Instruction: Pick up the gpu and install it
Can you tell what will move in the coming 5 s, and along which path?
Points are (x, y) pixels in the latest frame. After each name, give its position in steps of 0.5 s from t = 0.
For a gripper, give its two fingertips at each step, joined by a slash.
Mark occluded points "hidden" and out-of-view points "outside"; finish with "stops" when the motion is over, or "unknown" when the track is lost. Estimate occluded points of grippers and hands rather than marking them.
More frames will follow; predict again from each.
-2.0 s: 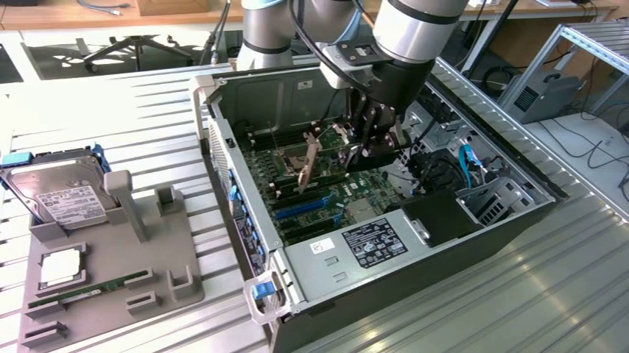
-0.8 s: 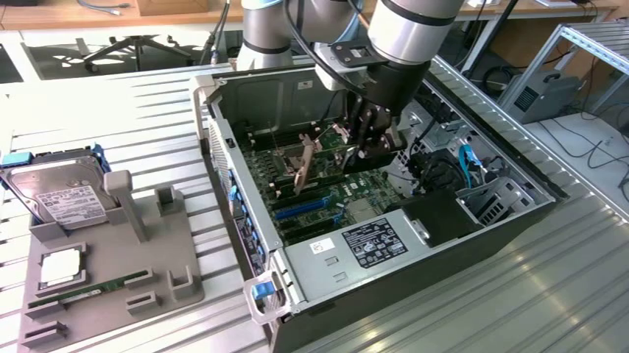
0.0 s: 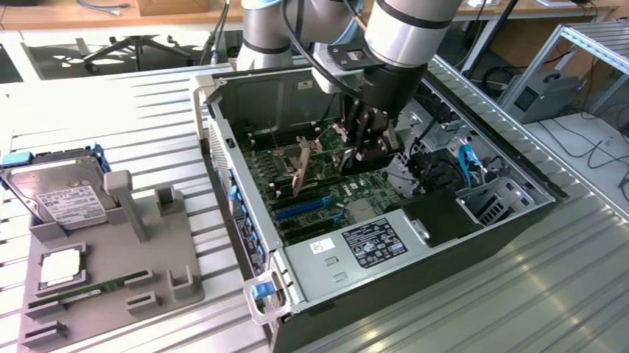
graphics card with metal bracket: (344, 165) (343, 165) (342, 165) (341, 166) (339, 167) (334, 171) (329, 175) stops
gripper: (349, 153)/(354, 162) (348, 154)/(353, 162) (347, 154)/(352, 163) (346, 154)/(351, 163) (343, 157)/(348, 166) (342, 157)/(347, 166) (338, 161)/(343, 170) (326, 166)/(330, 174) stops

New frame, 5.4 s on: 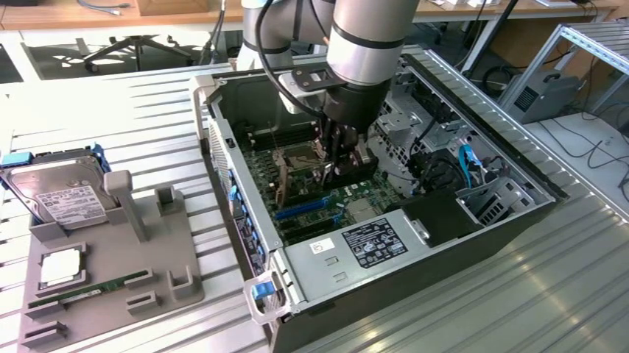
graphics card with metal bracket: (325, 176) (323, 178) (320, 180) (317, 182) (314, 184) (312, 185) (310, 186) (308, 187) stops
gripper: (330, 167)/(335, 176) (328, 169)/(333, 177) (323, 171)/(328, 179) (320, 174)/(325, 183) (319, 176)/(323, 185) (316, 178)/(320, 187) (313, 180)/(317, 188) (311, 180)/(315, 188) (308, 178)/(312, 187) stops

